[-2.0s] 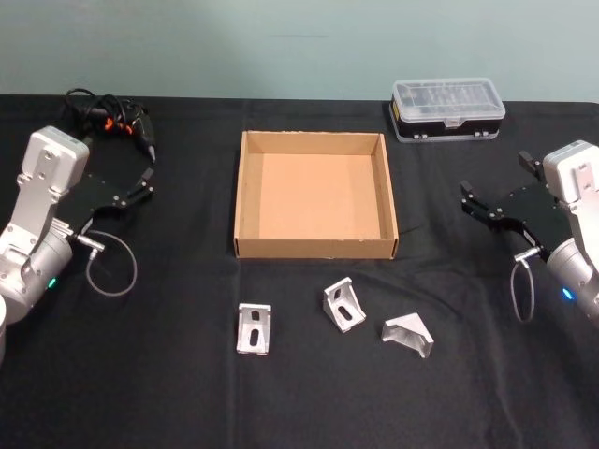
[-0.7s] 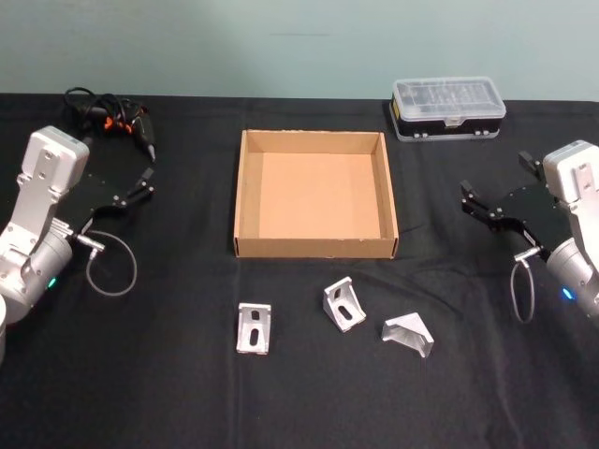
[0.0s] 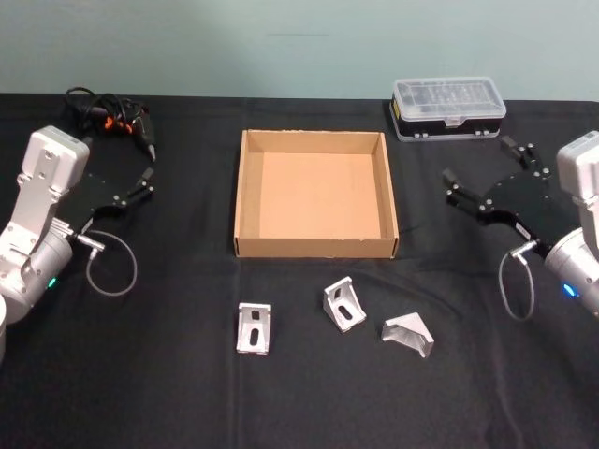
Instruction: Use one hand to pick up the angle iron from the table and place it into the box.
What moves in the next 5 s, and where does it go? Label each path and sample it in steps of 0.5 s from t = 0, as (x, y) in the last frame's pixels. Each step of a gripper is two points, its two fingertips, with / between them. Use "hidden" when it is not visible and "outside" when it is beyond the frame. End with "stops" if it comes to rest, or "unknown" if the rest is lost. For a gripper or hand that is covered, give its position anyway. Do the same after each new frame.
silver angle bracket: (408, 334) (408, 334) (408, 334) (408, 334) (408, 334) (408, 334) (408, 333) (406, 332) (403, 321) (384, 225) (344, 177)
robot's right gripper: (447, 177)/(502, 144) (424, 289)/(453, 235) (425, 355)/(443, 296) (399, 352)/(419, 297) (385, 355)/(406, 302) (384, 355)/(407, 303) (387, 346)/(402, 310) (392, 336)/(399, 320) (390, 326)/(397, 310) (369, 230)/(379, 215) (333, 165)/(345, 153)

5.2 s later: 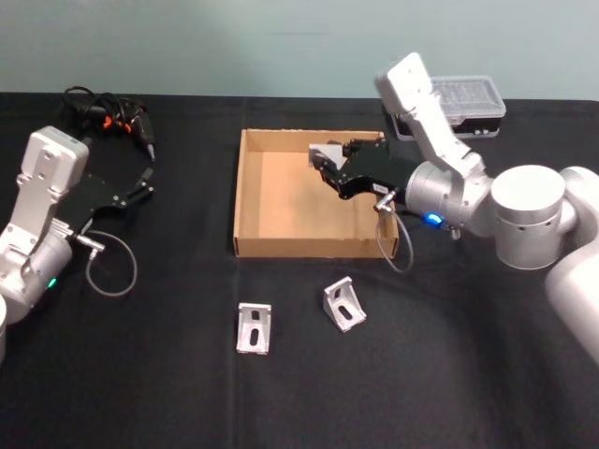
silver angle bracket: (328, 157) (322, 172) (322, 180) (321, 189) (321, 194) stops
robot's right gripper: (318, 162)/(330, 151) (313, 176)/(325, 165) (310, 178)/(326, 165) (301, 186)/(335, 158) (293, 170)/(333, 136) (326, 202)/(363, 155) (345, 311)/(368, 252) (326, 315)/(352, 262) (312, 309)/(343, 262) (310, 315)/(342, 270) (312, 311)/(338, 273)

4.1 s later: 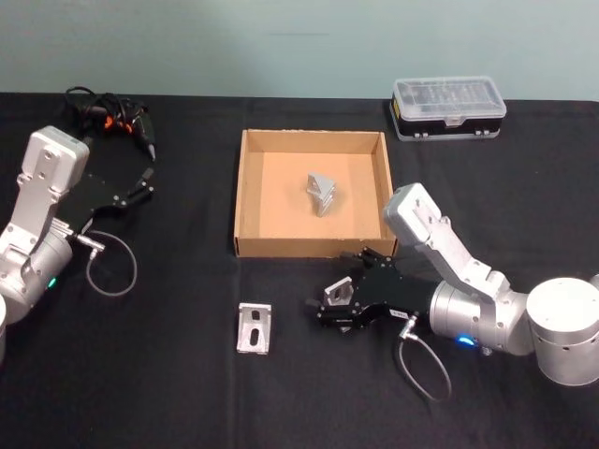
silver angle bracket: (343, 304) (345, 302) (346, 300) (347, 298) (347, 273) (365, 200) (372, 148) (359, 146) (351, 165) (348, 172) (347, 171)
robot's right gripper: (311, 307)/(343, 261) (311, 315)/(342, 270) (314, 309)/(337, 275) (318, 303)/(333, 280) (314, 292)/(329, 269) (330, 194)/(351, 175) (350, 143)/(371, 127) (331, 147)/(351, 132) (328, 152)/(348, 139) (320, 157)/(356, 133) (312, 144)/(355, 116)

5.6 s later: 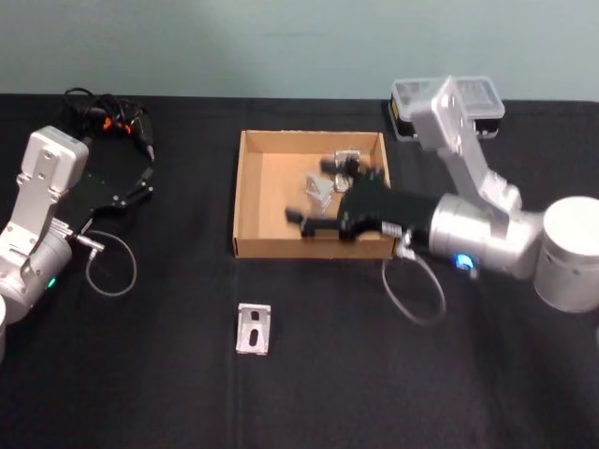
silver angle bracket: (254, 328) (254, 328) (254, 328) (254, 328) (254, 326) (254, 321) (255, 317) (255, 317) (254, 313) (256, 287) (278, 207)
robot's right gripper: (290, 216)/(323, 169) (258, 311)/(277, 249) (244, 331)/(264, 272) (238, 336)/(260, 281) (236, 339)/(260, 286) (236, 338)/(258, 287) (241, 326)/(253, 298) (246, 319)/(252, 303) (248, 307)/(253, 297) (250, 284)/(256, 274) (272, 203)/(278, 196)

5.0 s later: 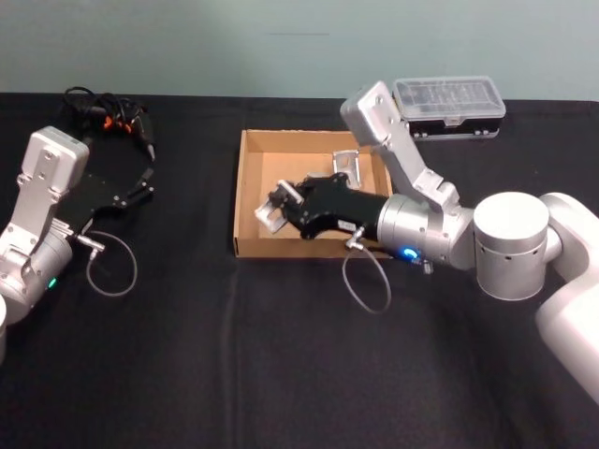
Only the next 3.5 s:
silver angle bracket: (278, 207) (283, 200) (287, 194) stops
robot's right gripper: (272, 203)/(278, 196) (292, 179)/(300, 173) (288, 183)/(297, 176) (277, 189)/(305, 168) (267, 190)/(307, 157) (340, 170)/(389, 136) (413, 177)/(472, 152) (412, 178)/(470, 152)

